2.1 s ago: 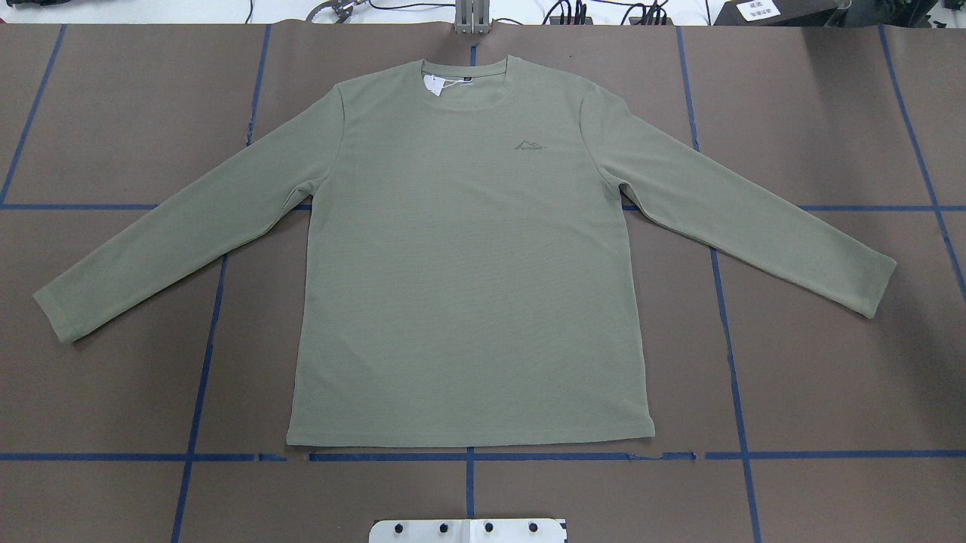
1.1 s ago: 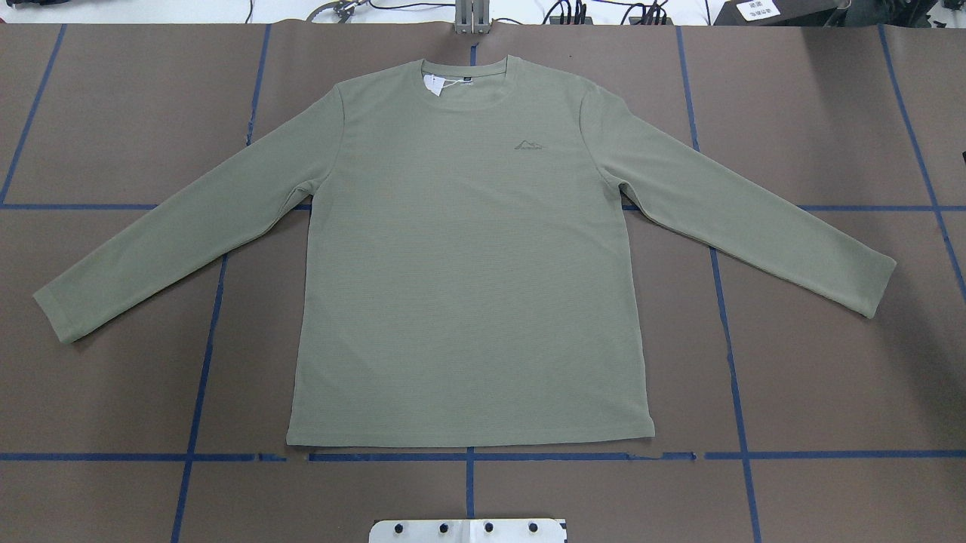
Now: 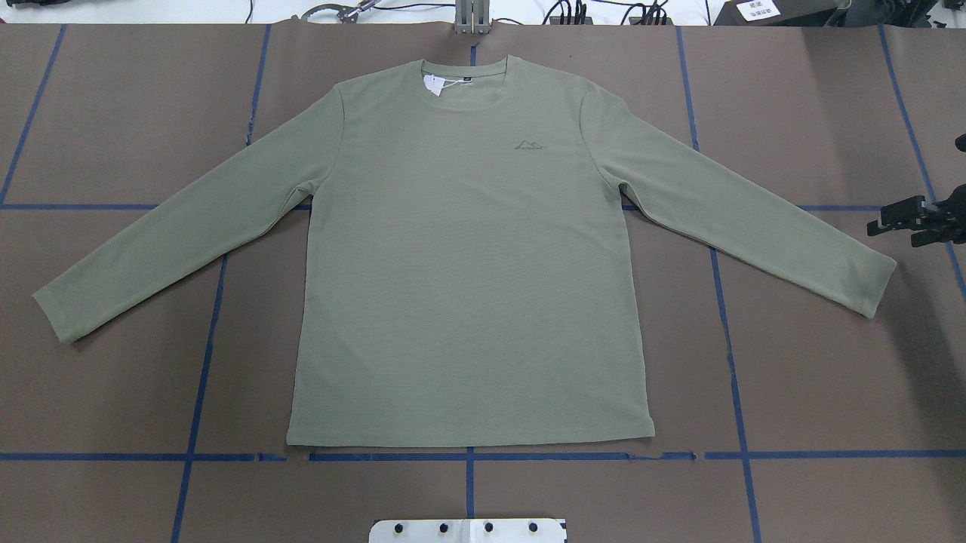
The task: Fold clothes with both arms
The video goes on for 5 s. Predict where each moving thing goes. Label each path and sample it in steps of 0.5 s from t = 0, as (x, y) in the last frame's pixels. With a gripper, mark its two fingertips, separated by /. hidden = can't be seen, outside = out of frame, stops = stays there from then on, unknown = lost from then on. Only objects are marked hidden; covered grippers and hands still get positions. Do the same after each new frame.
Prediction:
olive green long-sleeve shirt: (468, 252) (468, 252) (468, 252) (468, 252) (467, 252) (465, 252) (450, 252) (434, 255) stops
robot's left gripper: outside outside outside outside outside outside outside outside outside outside outside/(6, 153)
robot's right gripper: (870, 231)/(912, 241) (870, 243)/(906, 254) (871, 249)/(904, 260) (871, 254)/(901, 263) (881, 263)/(885, 264) (854, 249)/(855, 250) (672, 201)/(673, 202) (447, 132)/(448, 133) (336, 153)/(338, 154) (318, 180)/(322, 181) (278, 164)/(318, 185)

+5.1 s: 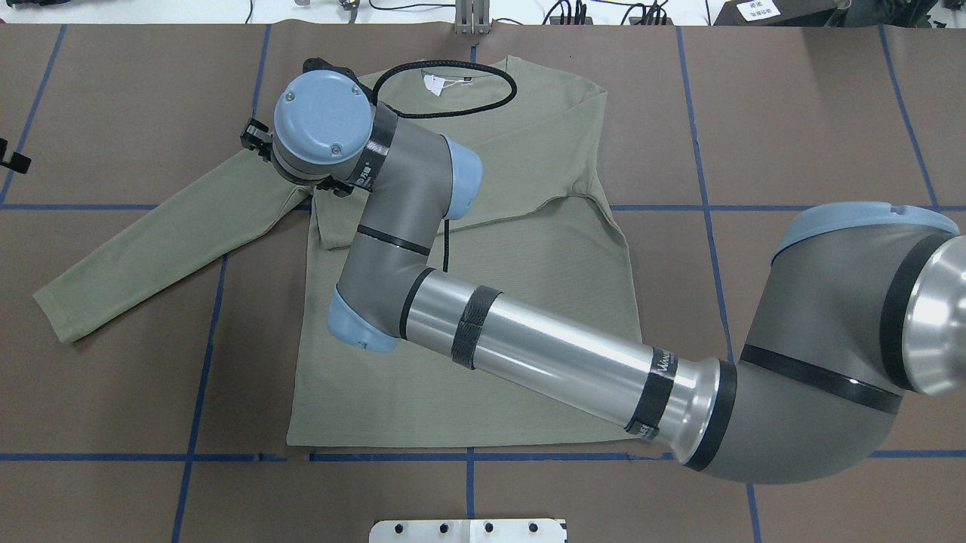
olive green long-sleeve shirt: (430, 256) (430, 256) (430, 256) (430, 256) (430, 256) (430, 256) (430, 256) (430, 256) (432, 256) (442, 255) (458, 255)
robot's left gripper: outside/(25, 166) (16, 227)/(62, 228) (16, 256)/(56, 258) (23, 271)/(59, 273) (17, 290)/(50, 293) (24, 289)/(54, 293) (29, 290)/(57, 294) (36, 293)/(60, 296) (60, 297)/(61, 297) (125, 256)/(125, 256) (253, 127)/(254, 127)
robot's right gripper: (274, 157)/(321, 182) (344, 123)/(399, 158) (383, 124)/(438, 160) (391, 129)/(446, 164) (393, 130)/(447, 165) (398, 131)/(451, 166) (408, 136)/(461, 171) (412, 138)/(465, 173) (413, 139)/(466, 173) (448, 145)/(500, 178) (545, 110)/(594, 143)

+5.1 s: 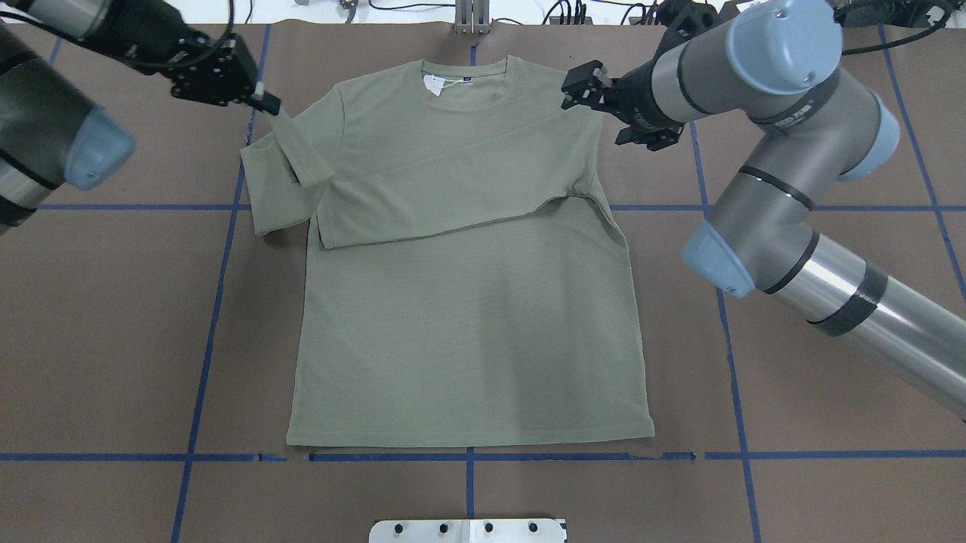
robot's left gripper: (281, 112)/(282, 112) (438, 77)/(439, 76) (548, 129)/(549, 128) (582, 157)/(583, 157) (601, 167)/(613, 162) (540, 143)/(584, 122) (405, 155)/(443, 141) (311, 171)/(347, 163) (296, 180)/(331, 172) stops
robot's right gripper: (566, 104)/(615, 137) (646, 99)/(696, 125) (685, 101)/(735, 124) (715, 98)/(765, 120) (718, 99)/(768, 120) (704, 105)/(754, 128) (629, 165)/(677, 196) (574, 280)/(619, 318) (575, 365)/(623, 403) (614, 401)/(661, 437) (626, 412)/(671, 445)

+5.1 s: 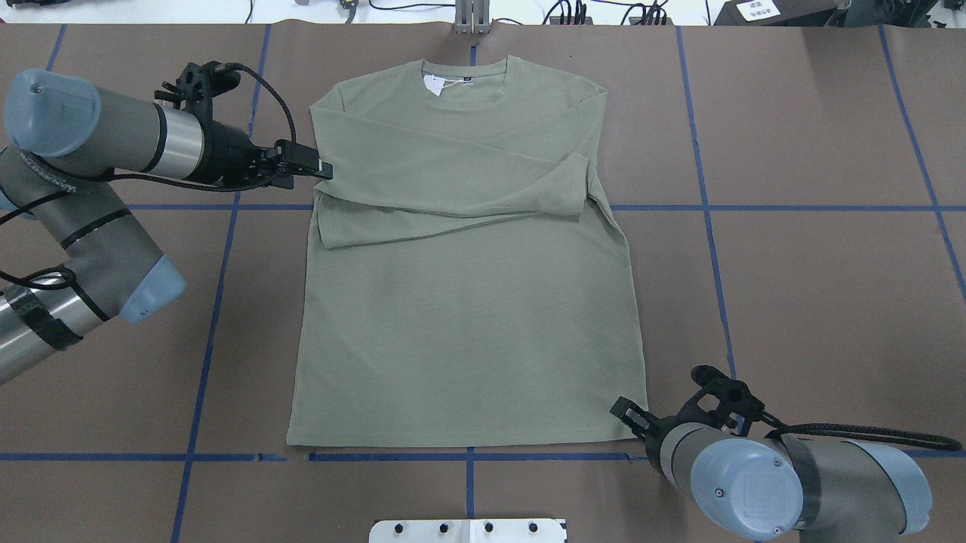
olive green long-sleeve shirt: (469, 259) (469, 259) (469, 259) (469, 259) (469, 259) (469, 259) (469, 259) (469, 259) (472, 268) (475, 279) (478, 289)
robot's left gripper: (296, 182)/(331, 173) (296, 182)/(332, 174) (295, 182)/(331, 174) (296, 190)/(332, 178) (278, 251)/(316, 234) (290, 354)/(333, 332) (284, 420)/(327, 399) (278, 436)/(321, 416) (286, 439)/(314, 426) (298, 440)/(300, 440) (301, 471)/(303, 470)
robot's right gripper: (626, 413)/(670, 446) (631, 418)/(668, 446) (647, 431)/(651, 433) (649, 433)/(649, 433) (655, 437)/(656, 437) (656, 437)/(657, 437) (656, 437)/(657, 437) (655, 437)/(656, 438) (654, 437)/(654, 438) (654, 437)/(654, 438) (674, 466)/(675, 466)

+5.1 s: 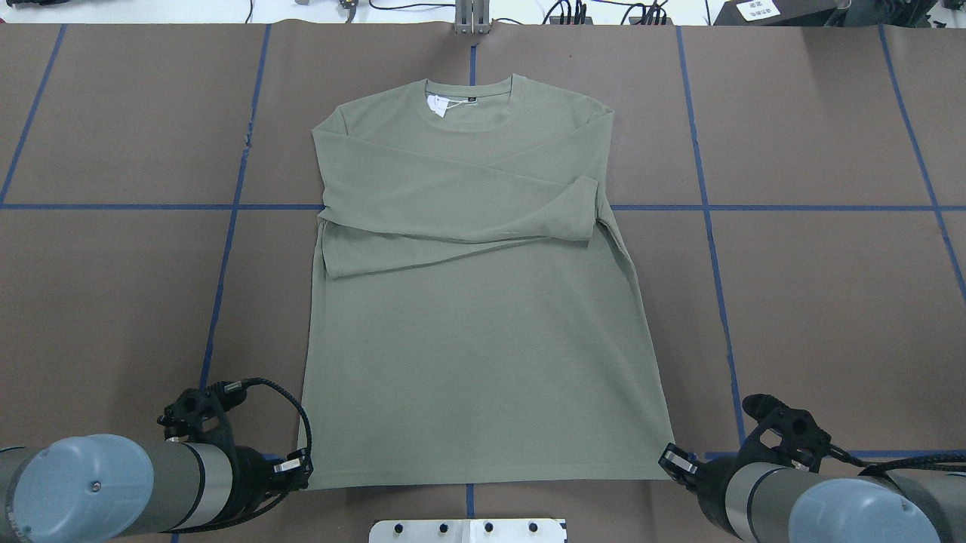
olive green long-sleeve shirt: (478, 291) (483, 306) (481, 271) (480, 231) (477, 204) (474, 196) stops
robot's left gripper: (302, 477)/(303, 476) (302, 506)/(304, 506) (314, 393)/(316, 393) (319, 223)/(320, 222) (312, 147)/(313, 147) (315, 128)/(316, 128) (309, 131)/(310, 130) (307, 132)/(308, 131) (299, 136)/(314, 130) stops
robot's right gripper: (678, 472)/(678, 472) (691, 474)/(691, 474) (673, 366)/(673, 366) (649, 215)/(649, 215) (645, 122)/(645, 123) (627, 108)/(627, 108) (617, 108)/(617, 108) (613, 108)/(615, 109) (595, 103)/(619, 117) (623, 181)/(655, 204) (633, 236)/(663, 264)

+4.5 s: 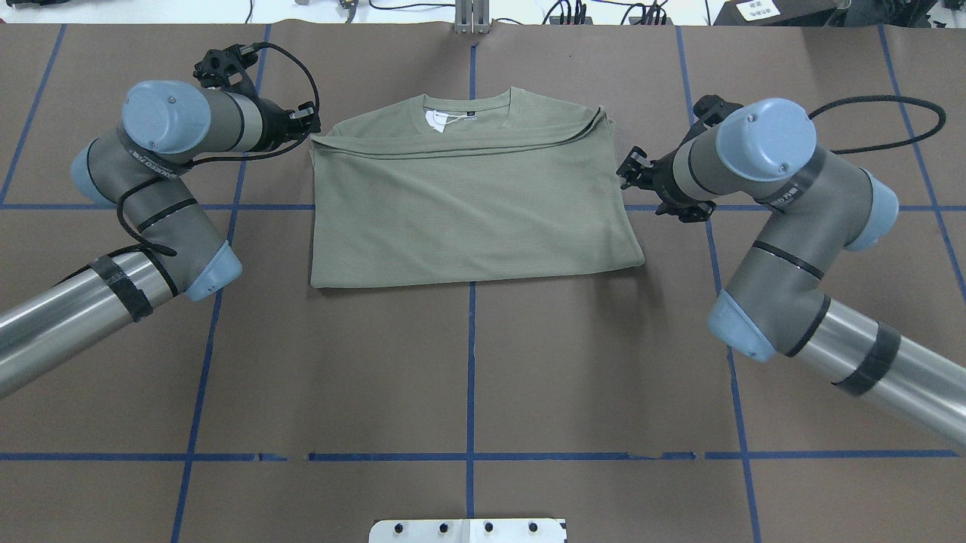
olive green long-sleeve shirt: (472, 193) (472, 193) (472, 193) (472, 193) (472, 193) (472, 193) (485, 210) (537, 289) (556, 331) (563, 350) (563, 350)
robot's left gripper: (303, 133)/(319, 127) (303, 133)/(318, 127) (300, 134)/(315, 127) (294, 137)/(309, 131) (291, 139)/(306, 132) (290, 138)/(306, 131) (300, 138)/(315, 131) (309, 185)/(324, 175) (323, 218)/(340, 206) (329, 228)/(347, 216) (331, 251)/(350, 240)
robot's right gripper: (626, 186)/(658, 209) (632, 238)/(661, 266) (628, 248)/(654, 273) (626, 249)/(648, 269) (632, 252)/(641, 260) (639, 251)/(640, 251) (657, 291)/(658, 291) (658, 455)/(659, 455) outside (639, 434)/(690, 478) (626, 301)/(670, 349)

